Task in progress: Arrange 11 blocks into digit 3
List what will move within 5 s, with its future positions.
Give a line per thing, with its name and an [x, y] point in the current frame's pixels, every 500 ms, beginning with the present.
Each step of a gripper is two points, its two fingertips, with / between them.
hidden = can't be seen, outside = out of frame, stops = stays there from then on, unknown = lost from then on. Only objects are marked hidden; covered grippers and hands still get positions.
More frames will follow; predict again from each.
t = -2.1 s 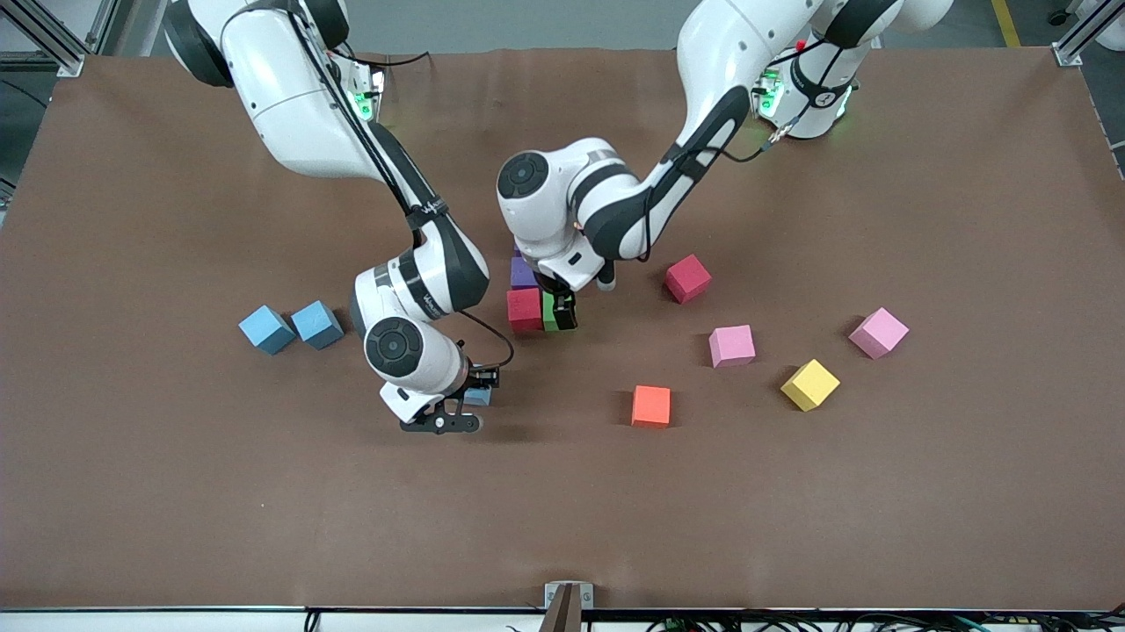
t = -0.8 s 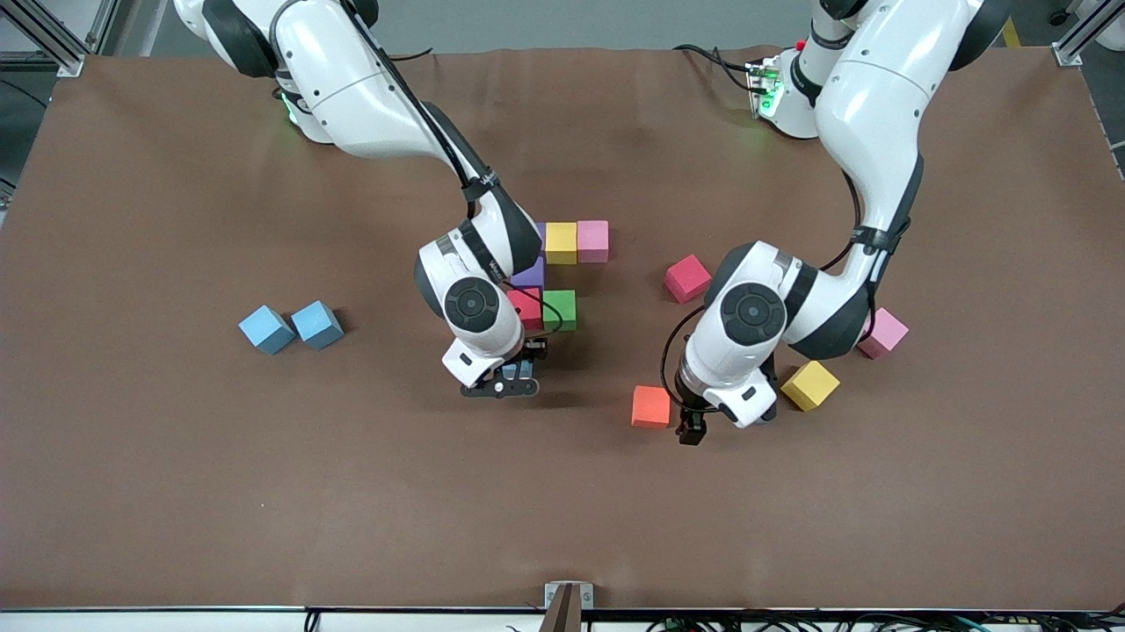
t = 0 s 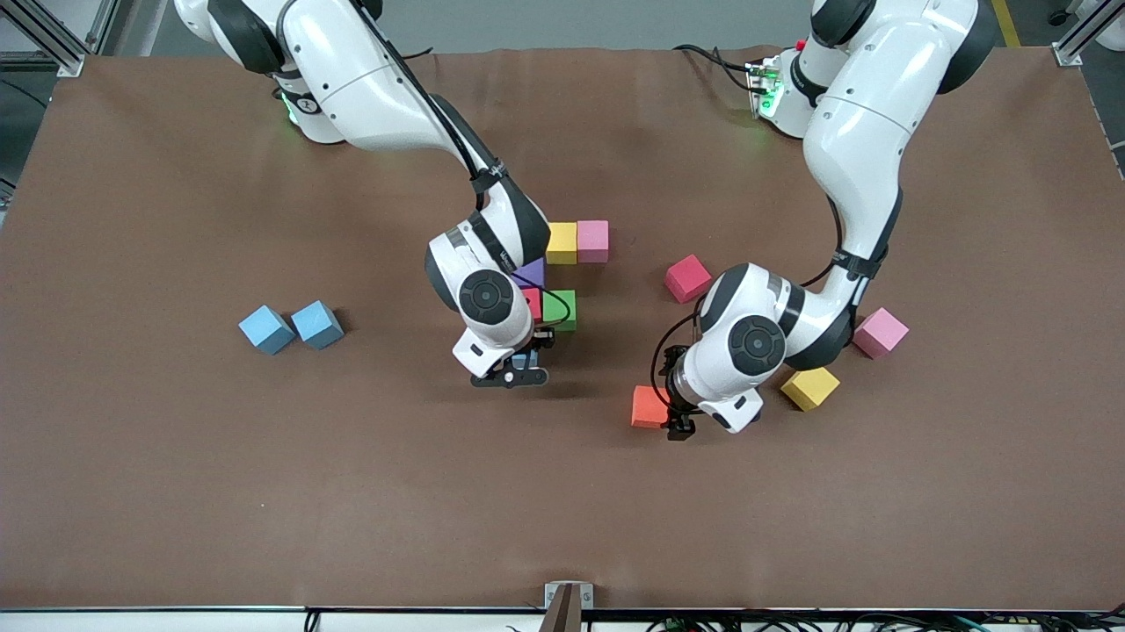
orange block: [650, 407] [650, 407] [646, 400] [626, 366] [605, 332] [595, 311] stops
robot's left gripper: [667, 426]/[664, 377] [660, 428]/[660, 380] [655, 428]/[655, 395] [647, 423]/[647, 393] [615, 364]/[615, 335] [604, 323]/[603, 296] stops
robot's right gripper: [506, 348]/[535, 347] [508, 344]/[536, 342] [509, 340]/[538, 338] [511, 336]/[539, 334] [501, 333]/[545, 331] [459, 336]/[510, 335] [337, 335]/[389, 323] [284, 352]/[329, 326] [284, 338]/[324, 311] [291, 340]/[329, 314] [303, 336]/[326, 321]

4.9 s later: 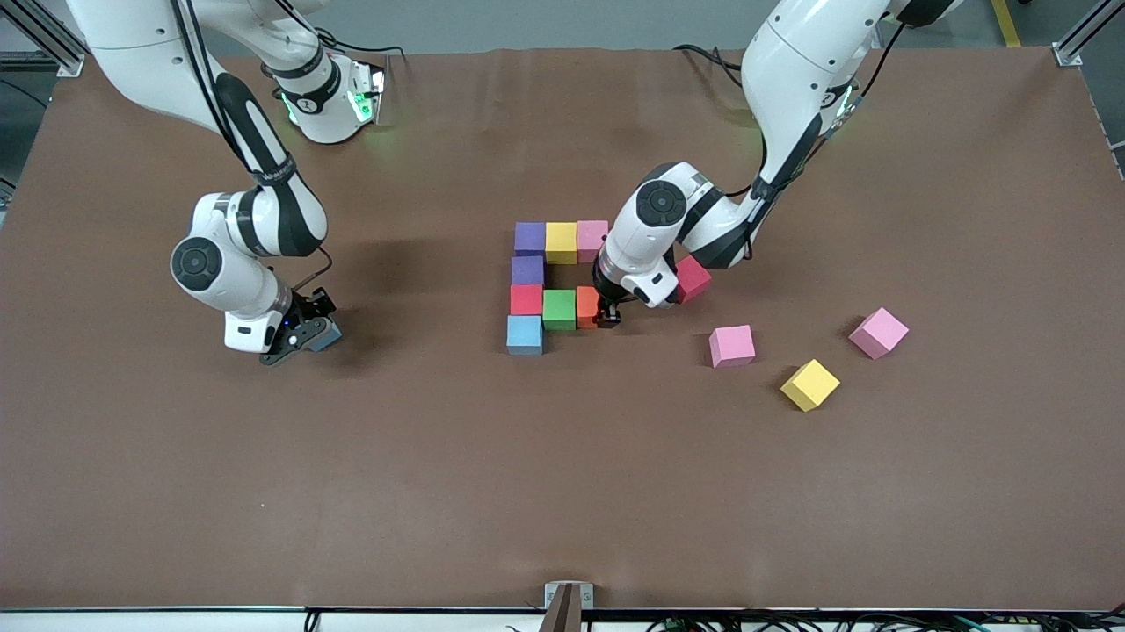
light blue block: [318, 330] [319, 349] [394, 377] [455, 388] [485, 387] [503, 382] [520, 377] [522, 373] stops
robot's left gripper: [597, 322]/[596, 295] [597, 325]/[595, 299] [596, 326]/[594, 300] [597, 332]/[596, 295] [601, 338]/[599, 295] [629, 331]/[628, 281] [687, 358]/[708, 309] [758, 403]/[788, 362] [823, 414]/[853, 375] [820, 404]/[849, 367] [811, 407]/[839, 370]
robot's right gripper: [303, 336]/[326, 321] [301, 352]/[325, 338] [374, 381]/[402, 372] [446, 388]/[473, 383] [483, 391]/[509, 390] [503, 383]/[529, 384] [507, 375]/[533, 375] [507, 372]/[534, 373] [510, 369]/[536, 370] [503, 365]/[546, 365] [486, 347]/[541, 347]

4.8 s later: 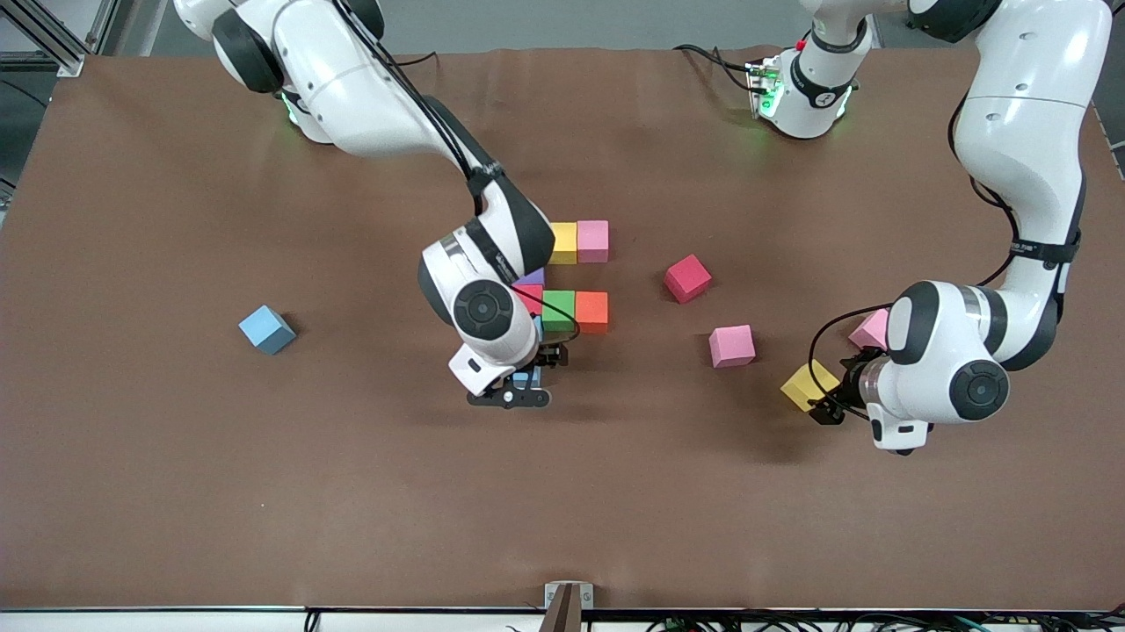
yellow block: [810, 384] [784, 386] [757, 388] [721, 386] [653, 373] [604, 365] [570, 367] [560, 369] stops
robot's left gripper: [815, 404]/[844, 367] [806, 402]/[829, 372] [797, 408]/[813, 384] [718, 402]/[728, 374] [657, 392]/[662, 362] [608, 376]/[609, 346] [573, 385]/[574, 356] [564, 386]/[565, 357] stops
robot's right gripper: [502, 362]/[551, 362] [403, 293]/[467, 295] [217, 220]/[282, 221] [109, 200]/[174, 201] [81, 205]/[150, 203] [24, 197]/[98, 197] [13, 206]/[89, 205] [27, 212]/[104, 210] stops

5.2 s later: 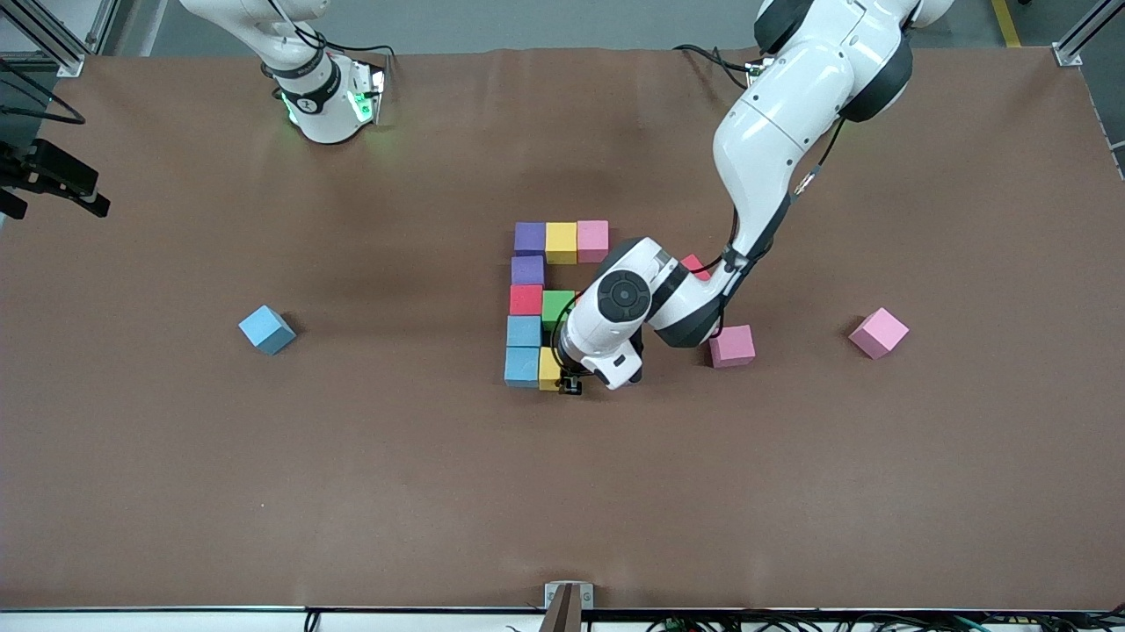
robot's left gripper: [561, 384]/[562, 356] [562, 386]/[564, 344] [559, 390]/[561, 345] [561, 391]/[565, 343] [620, 390]/[632, 339] [698, 382]/[718, 333] [764, 365]/[790, 319] [803, 347]/[833, 306] [808, 339]/[838, 304] [778, 339]/[813, 313] [741, 337]/[779, 320]

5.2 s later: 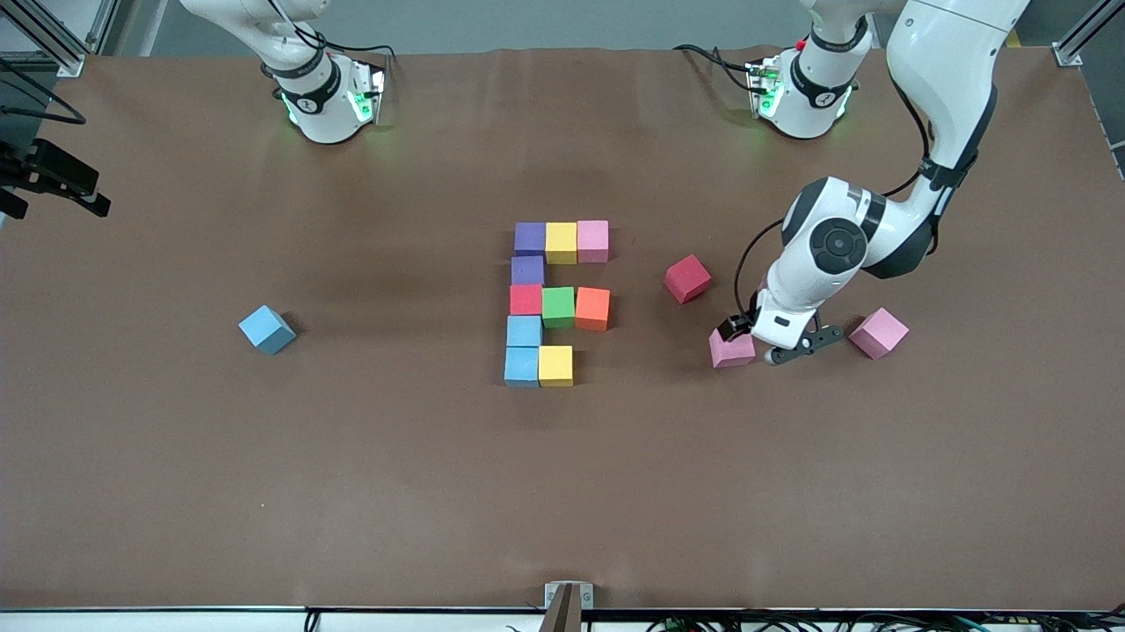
pink block: [731, 346] [731, 346] [731, 346] [720, 352] [705, 360] [688, 369] [653, 383] [613, 386] [601, 384] [600, 380] [599, 375]
robot's left gripper: [731, 338]/[770, 322] [716, 349]/[756, 335] [712, 354]/[751, 340] [720, 357]/[746, 346] [725, 372]/[749, 357] [677, 380]/[699, 360] [647, 398]/[663, 373] [608, 402]/[617, 374] [601, 400]/[603, 370] [602, 397]/[599, 368] [600, 391]/[596, 362]

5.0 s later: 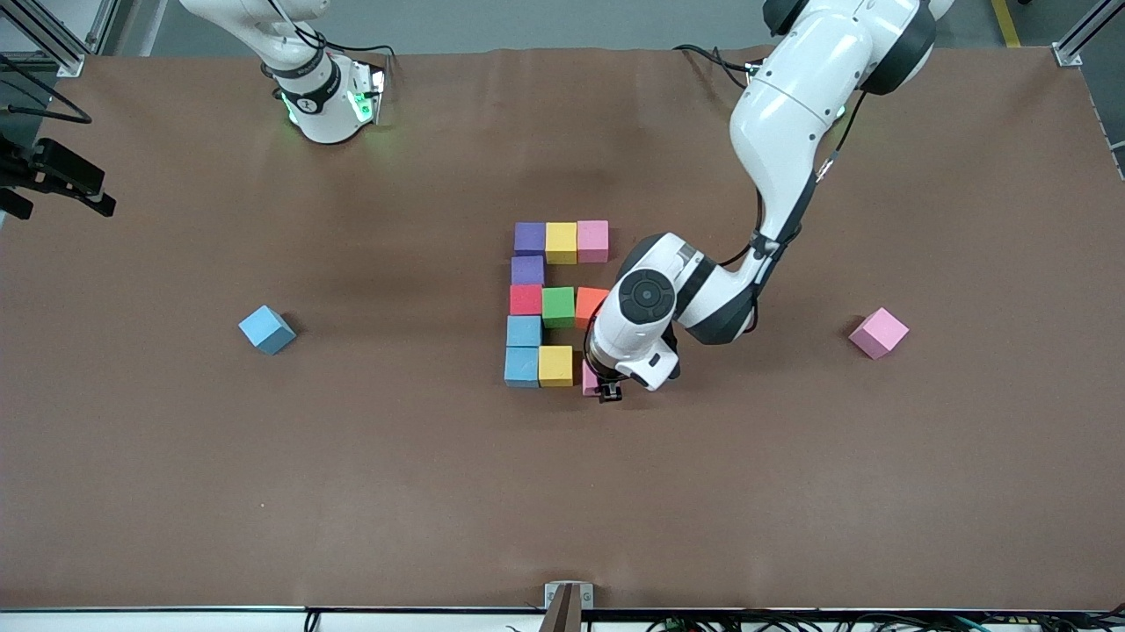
robot's left gripper: [600, 391]/[596, 362] [596, 387]/[591, 359] [591, 387]/[586, 359] [591, 386]/[586, 358] [594, 397]/[587, 352] [603, 396]/[602, 346] [665, 385]/[685, 333] [757, 356]/[797, 309] [866, 305]/[925, 269] [917, 248]/[991, 227] [959, 219]/[1038, 209]

